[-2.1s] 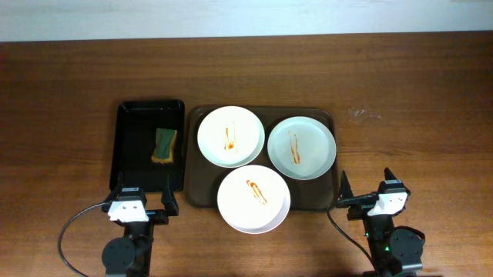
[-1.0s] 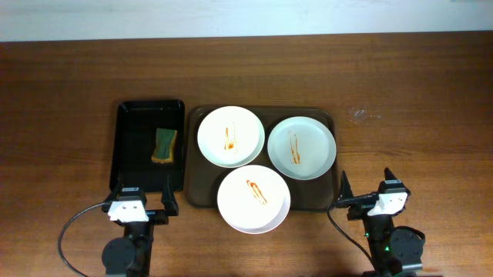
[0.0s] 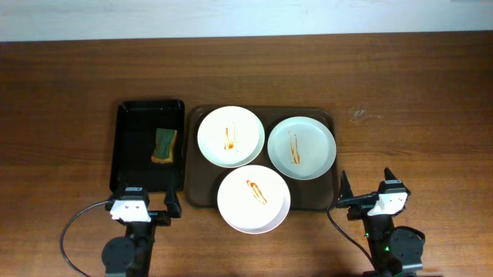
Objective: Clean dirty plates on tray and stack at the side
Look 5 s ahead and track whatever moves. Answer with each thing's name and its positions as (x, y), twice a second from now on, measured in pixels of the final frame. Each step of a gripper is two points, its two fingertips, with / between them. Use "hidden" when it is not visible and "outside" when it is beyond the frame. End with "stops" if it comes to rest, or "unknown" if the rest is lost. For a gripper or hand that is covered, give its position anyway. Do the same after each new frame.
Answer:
green and yellow sponge: (164, 145) (164, 145) (164, 145) (164, 145) (164, 145) (165, 145) (164, 142) (166, 145) (162, 129) (154, 101) (154, 100)
robot's left gripper: (131, 177)/(172, 177) (130, 162)/(172, 160) (136, 166)/(176, 162) (144, 137)/(171, 134) (152, 148)/(176, 145) (163, 144)/(169, 144) (167, 148)/(167, 148) (170, 156)/(170, 156) (158, 119)/(158, 119) (150, 101)/(150, 101) (150, 102)/(150, 102)
robot's right gripper: (344, 173)/(385, 170) (344, 181)/(383, 181) (330, 173)/(367, 172) (307, 190)/(330, 187) (287, 199)/(296, 198) (287, 197)/(295, 197) (287, 197)/(295, 196) (287, 197)/(295, 197) (289, 197)/(293, 197) (285, 184)/(286, 184) (285, 185)/(289, 185)

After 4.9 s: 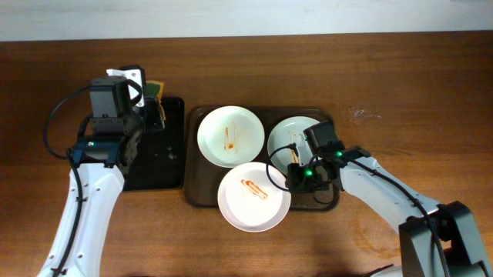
green and yellow sponge: (154, 100) (154, 101) (164, 122) (186, 144) (250, 170) (264, 186) (257, 188) (243, 174) (266, 188) (260, 187) (229, 171)
robot's left gripper: (150, 102)/(150, 102) (151, 103)/(151, 103) (151, 107)/(151, 107) (178, 136)/(178, 136) (258, 167)/(258, 167) (267, 189)/(267, 189) (246, 185)/(246, 185) (236, 169)/(236, 169) (267, 187)/(267, 187) (262, 193)/(262, 193) (227, 171)/(227, 171)
robot's right gripper: (287, 185)/(287, 185) (286, 198)/(290, 198) (289, 193)/(289, 193) stops

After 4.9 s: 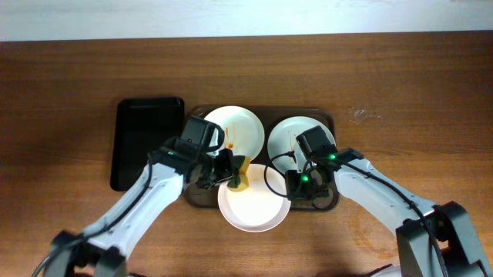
green and yellow sponge: (239, 173) (190, 160) (185, 160) (159, 154) (153, 153) (153, 152) (154, 147) (154, 147) (163, 146) (186, 144) (218, 151)
pale pink plate: (254, 198) (257, 198) (259, 165) (263, 145) (287, 128) (356, 142) (371, 142) stops
cream white plate: (231, 136) (231, 136) (231, 136) (231, 136) (231, 136) (231, 136) (231, 136) (231, 136) (231, 136) (228, 149) (226, 157)
robot's left gripper: (236, 172)/(236, 172) (186, 160)/(186, 160) (181, 160)/(181, 160) (149, 153)/(149, 153) (149, 153)/(149, 153) (149, 153)/(149, 153) (151, 147)/(151, 147) (151, 147)/(151, 147) (160, 145)/(160, 145) (172, 144)/(172, 144) (219, 151)/(219, 151)
robot's right gripper: (289, 193)/(289, 193) (290, 199)/(293, 199) (295, 157)/(295, 157) (300, 141)/(300, 141) (310, 135)/(310, 135) (409, 156)/(409, 156) (333, 128)/(345, 131) (253, 157)/(264, 158) (254, 159)/(258, 160) (257, 163)/(259, 163) (257, 165)/(257, 166)

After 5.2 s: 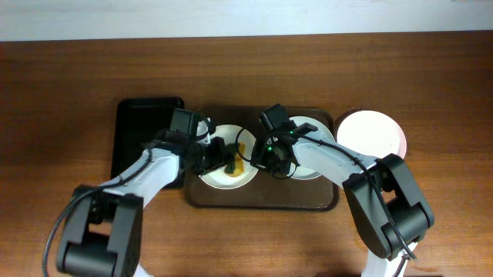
green and yellow sponge: (235, 159) (221, 152) (196, 150) (167, 148) (167, 148) (167, 148) (167, 148) (181, 149) (215, 150) (250, 156) (274, 171)
cream white plate: (226, 157) (226, 156) (239, 152) (255, 147) (253, 125) (317, 121) (376, 134) (373, 142) stops
pale blue plate: (302, 148) (302, 148) (302, 148) (302, 148) (302, 148) (302, 148) (302, 148) (295, 151) (278, 160) (265, 167) (267, 165)
robot's left gripper: (234, 158)/(234, 158) (221, 152)/(221, 152) (192, 143)/(192, 143) (163, 148)/(163, 148) (163, 149)/(163, 149) (163, 149)/(163, 149) (163, 149)/(163, 149) (163, 149)/(163, 149) (176, 147)/(176, 147) (254, 158)/(254, 158) (281, 176)/(281, 176)
robot's right gripper: (257, 166)/(257, 166) (257, 166)/(257, 166) (257, 167)/(257, 167) (287, 142)/(288, 142) (279, 125)/(279, 125) (375, 129)/(375, 129) (386, 142)/(399, 151) (326, 164)/(339, 168) (313, 169)/(313, 170) (297, 172)/(297, 172) (300, 170)/(300, 170)

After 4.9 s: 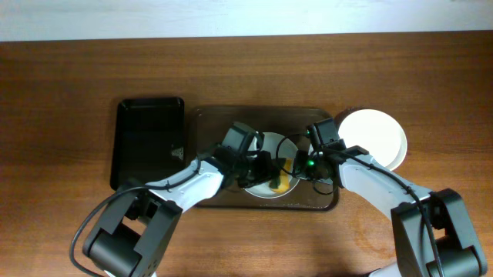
green and yellow sponge: (280, 175) (250, 154) (199, 147) (173, 145) (169, 144) (164, 141) stops
pale blue plate: (267, 165) (268, 165) (270, 162) (287, 157) (300, 139) (322, 116) (356, 124) (365, 134) (374, 142) stops
robot's left gripper: (279, 174)/(279, 174) (246, 154)/(246, 154) (193, 146)/(193, 146) (170, 144)/(170, 144) (159, 144)/(159, 144) (153, 141)/(153, 141) (160, 136)/(160, 136) (149, 131)/(179, 133) (140, 168)/(180, 163) (132, 171)/(175, 170) (133, 171)/(176, 170)
robot's right gripper: (299, 169)/(300, 169) (300, 171)/(301, 171) (305, 159)/(305, 159) (320, 143)/(321, 143) (331, 125)/(331, 125) (330, 112)/(330, 112) (403, 138)/(403, 138) (374, 130)/(391, 137) (343, 149)/(381, 148) (357, 170)/(400, 167) (350, 170)/(395, 159)

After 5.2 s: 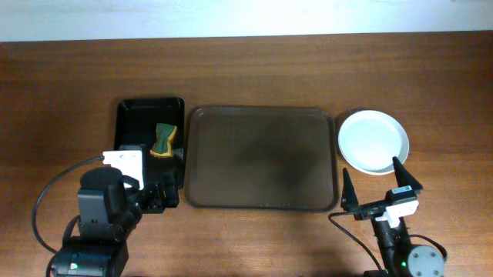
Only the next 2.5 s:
robot's right gripper: (347, 169)/(392, 158) (343, 174)/(384, 168) stops

